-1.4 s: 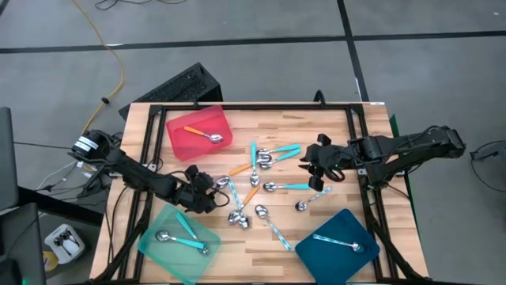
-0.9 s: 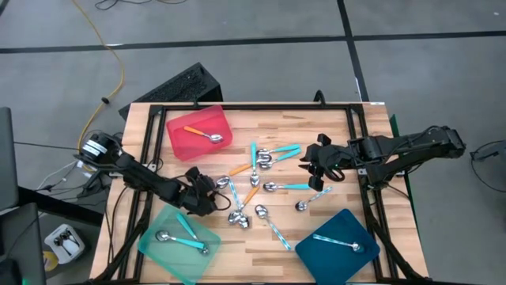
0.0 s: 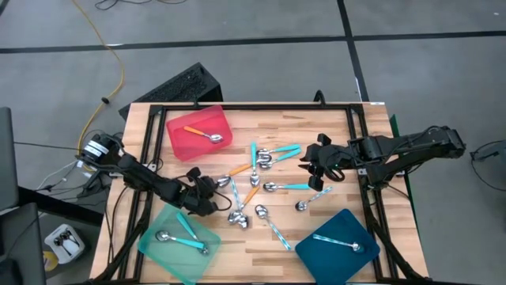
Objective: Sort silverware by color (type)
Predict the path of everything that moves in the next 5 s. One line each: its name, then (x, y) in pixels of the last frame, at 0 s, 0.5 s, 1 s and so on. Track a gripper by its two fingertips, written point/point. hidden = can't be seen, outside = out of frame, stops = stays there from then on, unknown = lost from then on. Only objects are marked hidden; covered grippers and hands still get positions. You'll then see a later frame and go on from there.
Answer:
orange-handled spoon: (210, 191) (203, 177) (196, 163) (190, 150) (190, 152) (190, 155) (191, 159) (193, 163) (195, 166) (199, 167) (203, 167)
robot's left gripper: (217, 185)/(217, 185) (219, 179)/(219, 179) (210, 161)/(210, 161) (194, 145)/(194, 145) (194, 150)/(194, 150) (194, 151)/(194, 151) (199, 160)/(199, 160) (194, 164)/(194, 164) (198, 168)/(198, 168) (202, 166)/(202, 166) (206, 164)/(206, 164)
robot's right gripper: (298, 166)/(300, 161) (298, 166)/(299, 161) (295, 168)/(296, 163) (287, 168)/(288, 162) (284, 167)/(285, 161) (284, 167)/(285, 162) (273, 164)/(274, 158) (244, 168)/(246, 162) (214, 176)/(216, 162) (203, 182)/(204, 167) (203, 183)/(204, 169)

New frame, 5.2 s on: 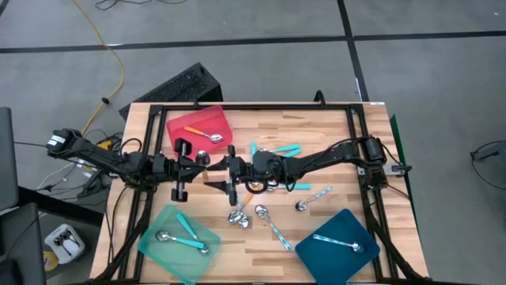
robot's right gripper: (204, 183)/(204, 170) (204, 177)/(204, 171) (204, 177)/(204, 175) (204, 178)/(204, 169) (204, 175)/(204, 167) (204, 172)/(204, 164) (203, 172)/(204, 162) (202, 170)/(203, 159) (197, 175)/(198, 166) (199, 175)/(199, 170) (200, 173)/(200, 170)

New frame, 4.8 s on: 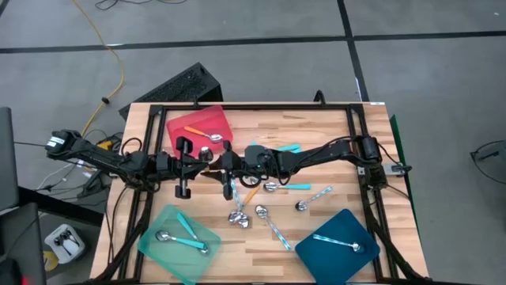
orange-handled spoon: (206, 162) (206, 159) (206, 157) (206, 145) (206, 123) (203, 117) (196, 126) (200, 128) (202, 129) (204, 130) (205, 133)
robot's left gripper: (208, 162)/(208, 162) (209, 160)/(209, 160) (206, 154)/(207, 164) (191, 152)/(191, 164) (184, 156)/(183, 168) (186, 156)/(185, 168) stops
robot's right gripper: (200, 173)/(201, 169) (200, 171)/(201, 169) (200, 171)/(201, 168) (199, 159)/(199, 157) (202, 134)/(202, 132) (204, 128)/(204, 126) (200, 131)/(201, 129) (208, 127)/(209, 125) (211, 133)/(212, 131) stops

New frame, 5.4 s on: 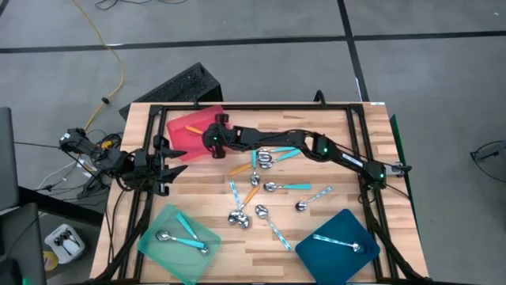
robot's right gripper: (211, 133)/(211, 130) (211, 133)/(211, 131) (210, 135)/(210, 132) (210, 135)/(210, 129) (211, 136)/(211, 129) (212, 136)/(212, 128) (215, 136)/(215, 129) (213, 133)/(213, 125) (238, 112)/(238, 104) (288, 107)/(291, 100) (303, 142)/(306, 135)

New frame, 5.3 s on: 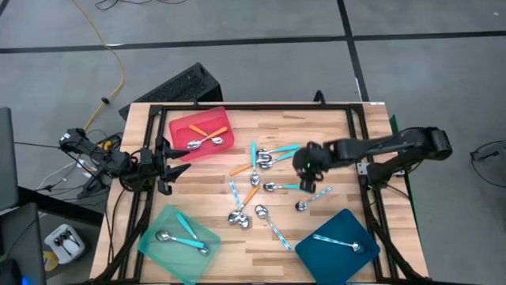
blue-and-white patterned spoon: (314, 199) (314, 199) (314, 199) (313, 197) (309, 193) (306, 188) (290, 185) (273, 184) (267, 188) (270, 200) (278, 216)
robot's right gripper: (296, 176)/(298, 168) (304, 205)/(304, 197) (311, 205)/(310, 197) (308, 205)/(307, 198) (309, 203)/(309, 199) (305, 194)/(305, 194) (286, 188)/(286, 187) (265, 185)/(265, 184) (258, 189)/(258, 188) (263, 204)/(263, 204) (271, 224)/(271, 223)

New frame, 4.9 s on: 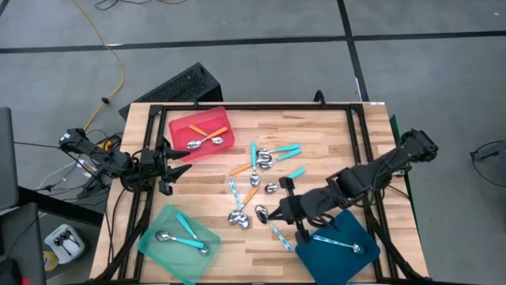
blue-and-white patterned spoon: (276, 213) (285, 229) (296, 240) (314, 244) (328, 249) (330, 253) stops
robot's right gripper: (269, 220)/(269, 219) (282, 238)/(282, 237) (293, 249)/(293, 248) (311, 254)/(311, 254) (330, 252)/(330, 251) (332, 255)/(332, 254) (328, 254)/(328, 254) stops

